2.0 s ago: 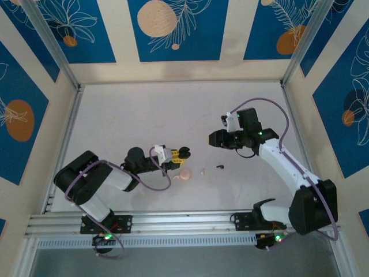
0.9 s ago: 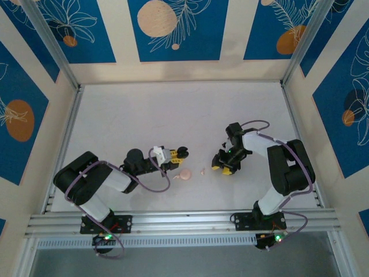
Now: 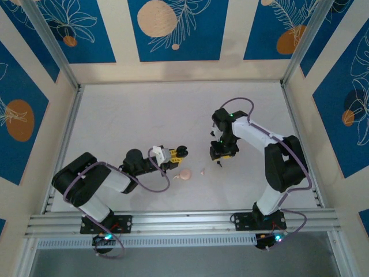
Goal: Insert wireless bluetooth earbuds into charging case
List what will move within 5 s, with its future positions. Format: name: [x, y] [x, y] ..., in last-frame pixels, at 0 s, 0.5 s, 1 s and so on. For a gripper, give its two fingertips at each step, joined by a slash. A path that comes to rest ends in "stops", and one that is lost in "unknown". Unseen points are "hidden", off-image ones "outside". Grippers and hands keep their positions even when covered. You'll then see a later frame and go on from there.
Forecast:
robot's right gripper: [220, 157]/[228, 156] [220, 161]/[227, 158] [219, 162]/[224, 159] [219, 162]/[224, 159] [220, 165]/[225, 162] [220, 163]/[227, 160] [222, 159]/[229, 156] [221, 161]/[227, 159] [219, 162]/[225, 160] [221, 162]/[224, 161] [217, 155]/[221, 154]

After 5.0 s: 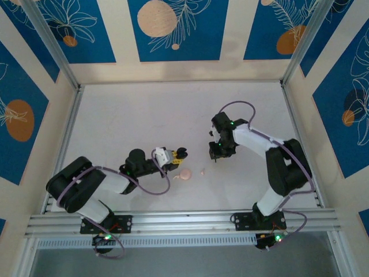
black charging case: [182, 153] [182, 152] [182, 150] [182, 149] [182, 149] [182, 148] [182, 147] [182, 146] [182, 144] stops
robot's left gripper: [181, 156]/[183, 159] [182, 154]/[184, 156] [182, 153]/[184, 155] [182, 152]/[184, 154] [182, 152]/[183, 154] [182, 152]/[183, 154] [182, 150]/[183, 153] [182, 148]/[184, 150] stops
robot's right gripper: [217, 155]/[221, 155] [205, 146]/[208, 147] [195, 140]/[198, 140] [190, 142]/[193, 142] [188, 142]/[191, 142] [189, 138]/[192, 138] [188, 138]/[191, 138] [187, 140]/[190, 140] [187, 137]/[190, 136] [186, 132]/[189, 132] [186, 131]/[189, 131]

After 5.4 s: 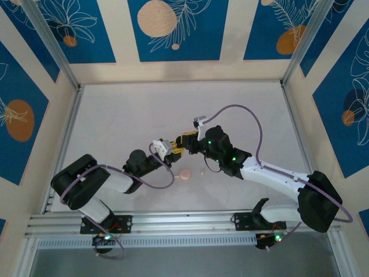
black charging case: [180, 142] [181, 142] [182, 141] [182, 141] [182, 141] [182, 140] [182, 140] [183, 141] [186, 145] [188, 150] [187, 149]
robot's left gripper: [182, 145]/[184, 147] [182, 145]/[184, 147] [183, 145]/[184, 147] [183, 144]/[184, 146] [183, 144]/[184, 146] [183, 143]/[185, 146] [183, 143]/[185, 146] [183, 143]/[185, 146] [187, 149]/[188, 152] stops
robot's right gripper: [186, 131]/[189, 131] [187, 132]/[190, 132] [187, 131]/[190, 130] [189, 127]/[192, 127] [188, 130]/[192, 130] [188, 132]/[191, 131] [187, 133]/[192, 132] [186, 132]/[194, 131] [196, 127]/[203, 125] [187, 138]/[193, 135] [186, 141]/[191, 138]

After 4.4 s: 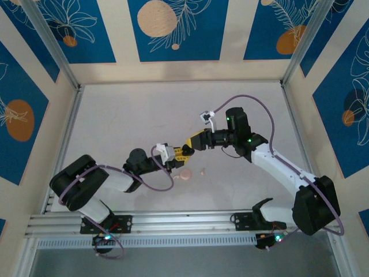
black charging case: [188, 150] [187, 149] [186, 147] [173, 134] [163, 130] [155, 133] [151, 137] [149, 139] stops
robot's left gripper: [189, 153]/[189, 155] [188, 151]/[189, 154] [186, 148]/[187, 151] [181, 134]/[183, 136] [159, 136]/[161, 135] [153, 134]/[154, 133] [151, 141]/[153, 140] [148, 144]/[152, 141] [140, 143]/[147, 140] [137, 145]/[147, 145] [140, 174]/[150, 174]
robot's right gripper: [188, 137]/[193, 134] [186, 141]/[191, 138] [191, 143]/[194, 139] [199, 133]/[205, 133] [191, 139]/[197, 140] [186, 140]/[193, 141] [183, 138]/[190, 138] [182, 138]/[189, 138] [182, 136]/[189, 136] [190, 138]/[198, 138] [191, 160]/[203, 161]

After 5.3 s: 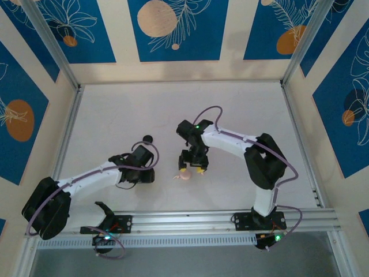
pink charging case: [185, 174] [185, 174] [185, 174] [182, 165] [178, 157] [175, 151] [172, 151] [171, 152] [171, 153] [172, 153] [176, 156]
pink earbud: [176, 177] [176, 180] [176, 183] stops
robot's left gripper: [140, 176]/[150, 176] [143, 175]/[153, 175] [144, 175]/[154, 175] [145, 176]/[154, 175] [154, 160]/[161, 162] [162, 156]/[167, 162] [167, 155]/[172, 162] [167, 151]/[173, 159] [166, 149]/[172, 156] [170, 153]/[172, 156] [176, 156]/[177, 158]
robot's right gripper: [187, 167]/[199, 168] [183, 171]/[197, 170] [182, 172]/[194, 171] [185, 173]/[194, 172] [182, 156]/[190, 157] [175, 146]/[181, 147] [170, 145]/[175, 146] [170, 146]/[174, 148] [169, 148]/[174, 149] [169, 148]/[175, 149] [192, 143]/[200, 137]

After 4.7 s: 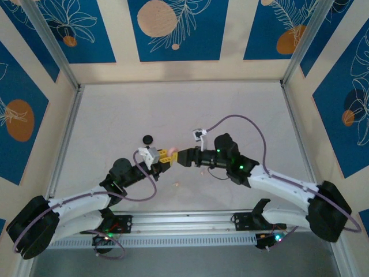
pink charging case: [172, 153] [179, 158] [183, 162] [182, 162] [182, 162] [183, 164] [181, 169] [181, 170] [183, 167] stops
robot's left gripper: [171, 153]/[173, 156] [178, 158]/[179, 161] [182, 161]/[182, 164] [181, 161]/[181, 164] [181, 160]/[181, 166] [179, 156]/[180, 169] [178, 166]/[178, 175] [178, 169]/[178, 173] [181, 167]/[181, 170] [181, 165]/[181, 167] [181, 163]/[182, 170]
robot's right gripper: [176, 148]/[184, 147] [197, 149]/[204, 139] [192, 162]/[193, 150] [186, 162]/[185, 153] [186, 160]/[185, 157] [190, 161]/[190, 158] [187, 166]/[187, 164] [186, 167]/[186, 164] [193, 169]/[194, 158] [189, 166]/[189, 157] [187, 162]/[187, 159]

